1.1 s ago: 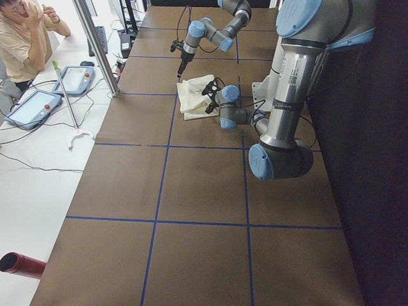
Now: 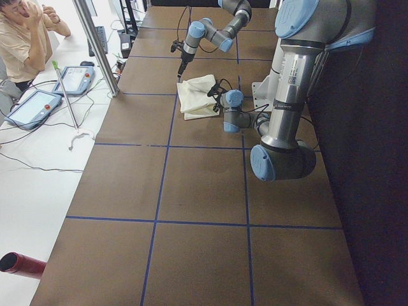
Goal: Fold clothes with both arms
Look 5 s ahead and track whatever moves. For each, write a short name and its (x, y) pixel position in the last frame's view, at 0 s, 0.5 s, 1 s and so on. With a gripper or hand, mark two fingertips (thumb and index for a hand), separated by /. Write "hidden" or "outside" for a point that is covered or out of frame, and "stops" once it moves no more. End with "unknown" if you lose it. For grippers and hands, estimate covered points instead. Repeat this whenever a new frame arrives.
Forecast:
robot's left gripper: (216, 104)/(219, 101) (223, 107)/(225, 104) (225, 109)/(227, 107) (224, 108)/(227, 103) (220, 107)/(226, 99) (223, 101)/(227, 91) (221, 103)/(223, 93) (219, 107)/(221, 98) (220, 104)/(222, 93) (209, 102)/(211, 87) (185, 104)/(191, 91)
robot's right gripper: (179, 77)/(183, 69) (179, 77)/(183, 69) (179, 77)/(183, 69) (179, 77)/(183, 69) (179, 77)/(183, 69) (179, 77)/(183, 69) (179, 77)/(183, 69) (179, 77)/(183, 69) (179, 77)/(183, 69) (177, 67)/(180, 59) (177, 39)/(178, 32)

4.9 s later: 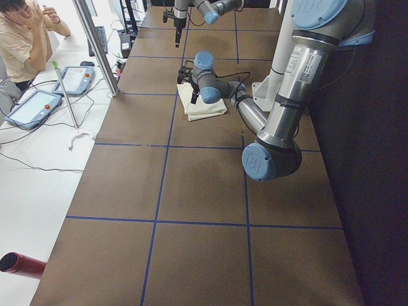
human hand on the left: (24, 17)/(27, 5) (24, 18)/(28, 6) (23, 18)/(29, 6) (23, 18)/(28, 6) (23, 17)/(27, 5) (24, 17)/(27, 5) (25, 18)/(28, 6) (25, 18)/(29, 7) (26, 19)/(30, 8) (28, 19)/(31, 10) (29, 19)/(33, 12)
robot's left gripper: (194, 102)/(198, 88) (160, 118)/(172, 107) (135, 168)/(153, 155) (142, 223)/(157, 202) (156, 237)/(166, 214) (152, 225)/(162, 202) (152, 224)/(162, 202) (154, 227)/(163, 204) stops
robot's right gripper: (177, 48)/(178, 41) (183, 18)/(181, 11) (200, 2)/outside (209, 0)/outside stops

